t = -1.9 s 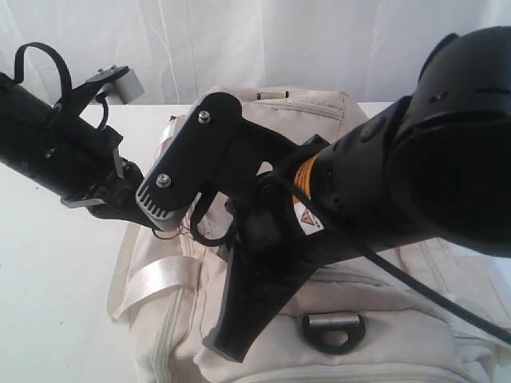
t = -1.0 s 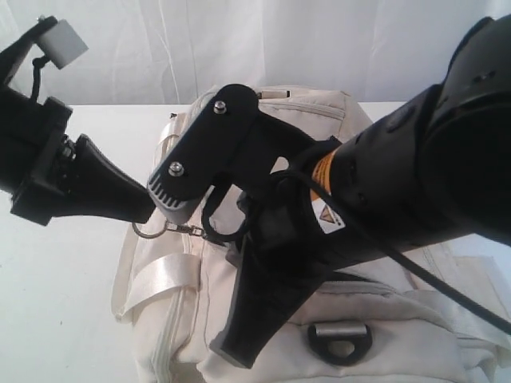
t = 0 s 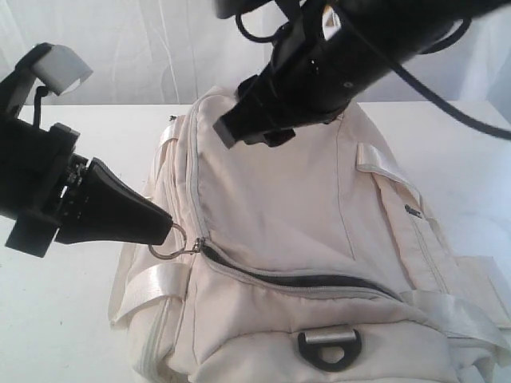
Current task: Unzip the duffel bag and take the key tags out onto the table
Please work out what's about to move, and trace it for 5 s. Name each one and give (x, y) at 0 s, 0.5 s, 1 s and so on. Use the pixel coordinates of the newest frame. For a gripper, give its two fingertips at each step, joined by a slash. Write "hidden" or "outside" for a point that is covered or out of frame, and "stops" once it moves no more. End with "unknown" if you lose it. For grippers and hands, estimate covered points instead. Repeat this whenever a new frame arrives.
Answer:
robot's left gripper: (167, 231)/(169, 233) (167, 232)/(169, 234) (168, 236)/(169, 238) (169, 235)/(170, 237) (169, 240)/(170, 243) (186, 260)/(187, 263) (185, 253)/(186, 256) (172, 224)/(174, 227) (171, 222)/(173, 224) (164, 199)/(166, 202) (163, 201)/(165, 204)
robot's right gripper: (240, 137)/(280, 113) (183, 205)/(225, 188) (195, 189)/(202, 187) (165, 216)/(210, 201) (180, 216)/(184, 215) (178, 212)/(181, 212) (205, 163)/(235, 142) (231, 228)/(248, 199) (206, 232)/(219, 204) (198, 274)/(220, 212) (218, 283)/(229, 247)

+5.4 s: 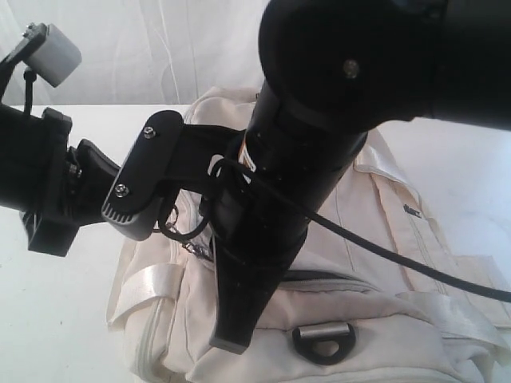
beige duffel bag: (299, 259) (301, 259) (296, 257) (293, 256) (296, 257) (299, 258) (302, 259) (302, 261) (295, 265) (287, 268) (286, 267)
robot's left gripper: (159, 203)/(161, 206) (144, 178)/(148, 180) (146, 147)/(150, 148) (169, 134)/(172, 136) (175, 142)/(177, 145) (169, 146)/(171, 149) (169, 146)/(171, 149) (173, 130)/(176, 133) (203, 122)/(205, 125) (218, 125)/(220, 127) (183, 105)/(210, 125)
robot's right gripper: (230, 273)/(232, 268) (233, 275)/(235, 270) (278, 320)/(279, 314) (460, 341)/(462, 336) (297, 220)/(340, 154) (181, 230)/(212, 174) (197, 212)/(216, 182) (176, 225)/(179, 222) (147, 264)/(150, 260) (132, 290)/(135, 285) (116, 336)/(168, 260)

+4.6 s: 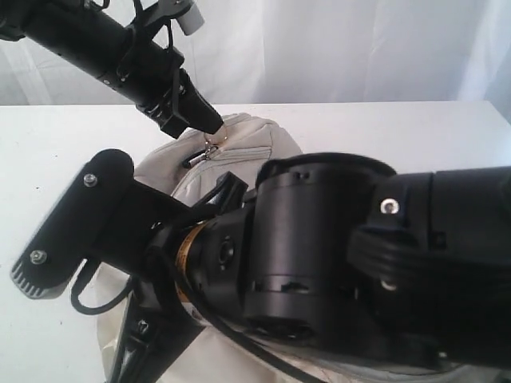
beige duffel bag: (286, 268) (286, 266) (286, 266) (287, 266) (287, 268) (275, 270) (240, 267) (193, 261) (168, 257) stops
robot's left gripper: (217, 124)/(219, 127) (171, 97)/(200, 119) (127, 130)/(137, 138) (158, 122)/(195, 133) (219, 129)/(257, 140) (194, 156)/(204, 157) (74, 139)/(86, 140) (2, 173)/(15, 175) outside outside/(1, 119) (111, 76)/(130, 99)
robot's right gripper: (137, 292)/(140, 287) (149, 322)/(203, 249) (403, 269)/(467, 208) (466, 145)/outside (485, 105)/outside (471, 161)/outside (467, 174)/outside (463, 187)/(508, 158) (460, 195)/(506, 167) (468, 168)/outside (508, 71)/outside

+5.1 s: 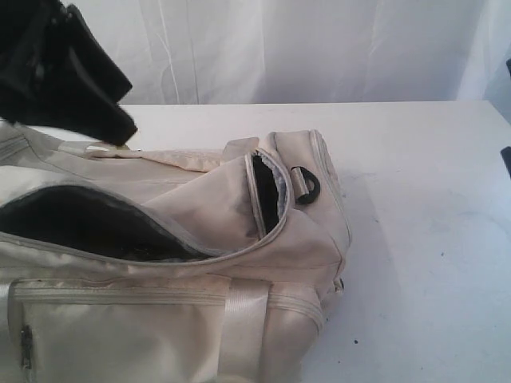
beige duffel bag: (164, 257) (164, 257) (164, 241) (164, 242) (164, 247) stops
robot's left gripper: (122, 96)/(135, 133) (91, 162)/(90, 222) (142, 22)/(145, 28) outside/(140, 30) (155, 53)/(187, 75) (16, 135)/(19, 137) (4, 179)/(8, 180) (3, 176)/(7, 177) (2, 169)/(5, 170) stops
robot's right gripper: (508, 72)/outside (461, 128)/(507, 89) (469, 129)/outside outside outside outside (394, 92)/(394, 92) (251, 98)/(252, 98) (197, 170)/(197, 170) (152, 199)/(184, 183) (157, 222)/(190, 199)

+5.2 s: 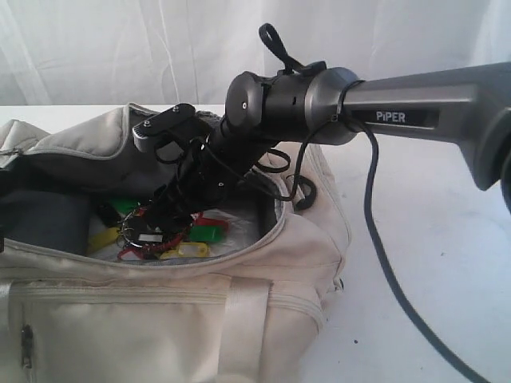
ring of colourful key tags: (157, 230) (164, 234) (182, 229) (200, 225) (207, 229) (211, 230) (215, 228) (222, 214) (232, 180) (321, 151) (425, 200)
robot's right gripper: (160, 229)/(192, 207) (172, 210)/(177, 208) (166, 165)/(168, 164) (172, 182)/(174, 181) (163, 200)/(187, 189) (187, 219)/(228, 194) (193, 281)/(236, 254) (200, 243)/(207, 239) (185, 185)/(191, 183) (297, 91)/(303, 88) (415, 204)/(421, 201)

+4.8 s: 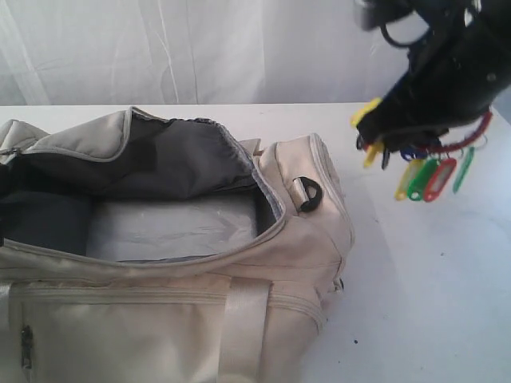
ring of colourful key tags: (425, 156) (425, 267) (387, 290) (389, 288) stops
robot's left gripper: (0, 170)/(4, 170) (0, 170)/(4, 170) (0, 170)/(4, 170) (0, 170)/(4, 170) outside/(2, 169) outside outside outside outside outside outside
robot's right gripper: (385, 145)/(392, 142) (394, 261)/(400, 259) (355, 288)/(360, 287) (354, 266)/(389, 256) (453, 172)/(454, 172) outside stops

